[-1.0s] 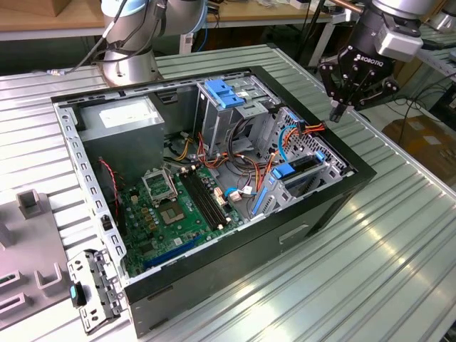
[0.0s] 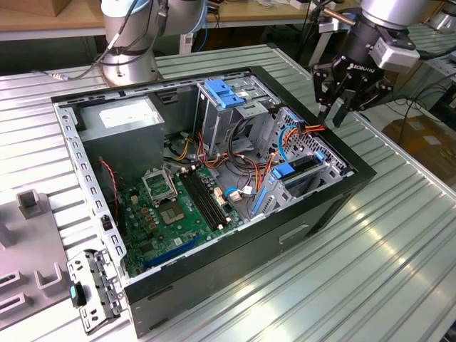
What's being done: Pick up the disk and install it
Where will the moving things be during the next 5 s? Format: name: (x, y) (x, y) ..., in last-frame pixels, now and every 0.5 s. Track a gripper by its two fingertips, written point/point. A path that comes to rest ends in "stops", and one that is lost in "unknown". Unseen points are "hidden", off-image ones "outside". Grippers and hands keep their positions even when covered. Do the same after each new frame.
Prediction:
gripper: (322, 119)/(336, 122) (318, 118)/(333, 121) (318, 119)/(332, 122) (318, 121)/(332, 123) (319, 123)/(330, 124) (323, 123)/(327, 123) (325, 120)/(328, 120) (325, 120)/(328, 120) (325, 120)/(328, 121) (323, 121)/(327, 121) (321, 122)/(324, 122)

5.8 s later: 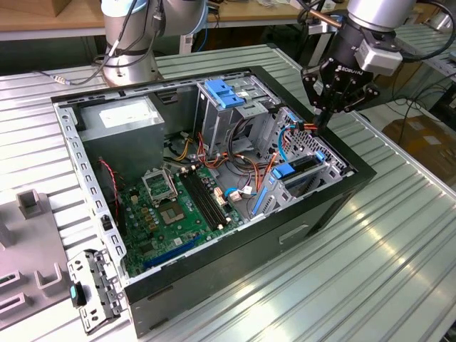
SATA power cable connector: (318, 128) (317, 128) (316, 129) (315, 129) (314, 130) (313, 130) (311, 130) (309, 130) stops
gripper: (317, 123)/(321, 124) (316, 124)/(319, 124) (316, 124)/(319, 125) (315, 125)/(318, 126) (315, 125)/(318, 127) (313, 125)/(317, 127) (313, 125)/(316, 127) (311, 126)/(314, 128) stops

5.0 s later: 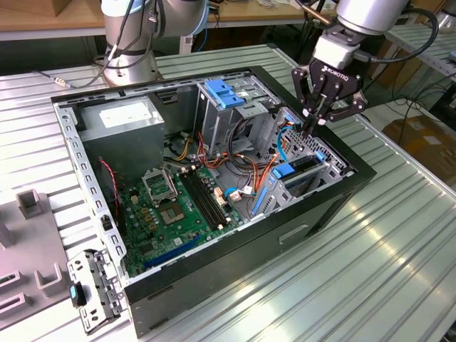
SATA power cable connector: (306, 131) (308, 134) (308, 136) (308, 137) (307, 138) (307, 139) (307, 140) (308, 142) (308, 143) (307, 144) (307, 147)
gripper: (308, 128)/(311, 130) (311, 132)/(314, 134) (310, 133)/(313, 135) (309, 134)/(312, 136) (309, 134)/(312, 136) (309, 134)/(312, 137) (312, 137)/(314, 139) (312, 137)/(314, 139) (312, 138)/(315, 140) (311, 138)/(314, 141) (312, 142)/(314, 144)

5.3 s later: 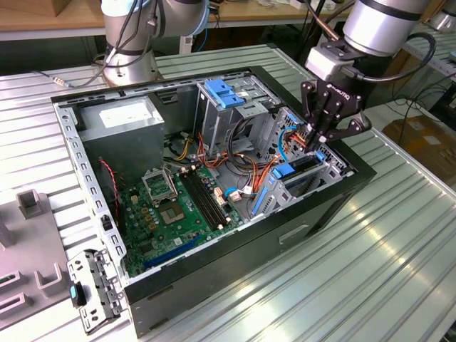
gripper: (311, 143)/(314, 146) (310, 145)/(313, 147) (310, 146)/(313, 149) (310, 148)/(312, 150) (310, 148)/(312, 151) (310, 149)/(312, 152) (309, 150)/(312, 152) stops

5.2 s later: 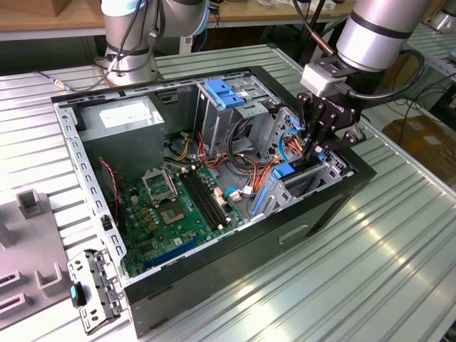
gripper: (308, 153)/(310, 155) (306, 150)/(313, 157) (308, 145)/(316, 152) (309, 145)/(316, 152) (312, 148)/(313, 148) (312, 148)/(313, 148) (312, 148)/(313, 148) (312, 148)/(312, 148) (309, 149)/(309, 150) (306, 149)/(307, 150) (310, 143)/(310, 143)

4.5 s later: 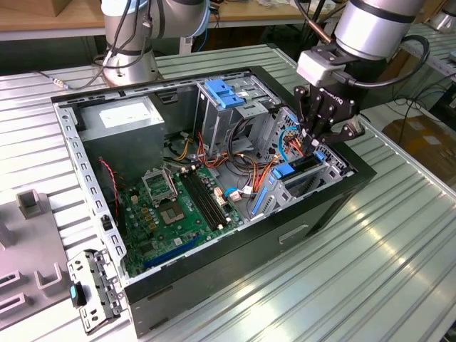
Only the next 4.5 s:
gripper: (306, 149)/(307, 150) (310, 143)/(310, 143) (313, 138)/(313, 138) (315, 133)/(315, 133) (310, 127)/(310, 127) (304, 122)/(305, 122) (304, 122)/(304, 122) (300, 122)/(303, 124) (299, 123)/(305, 127) (298, 128)/(304, 132)

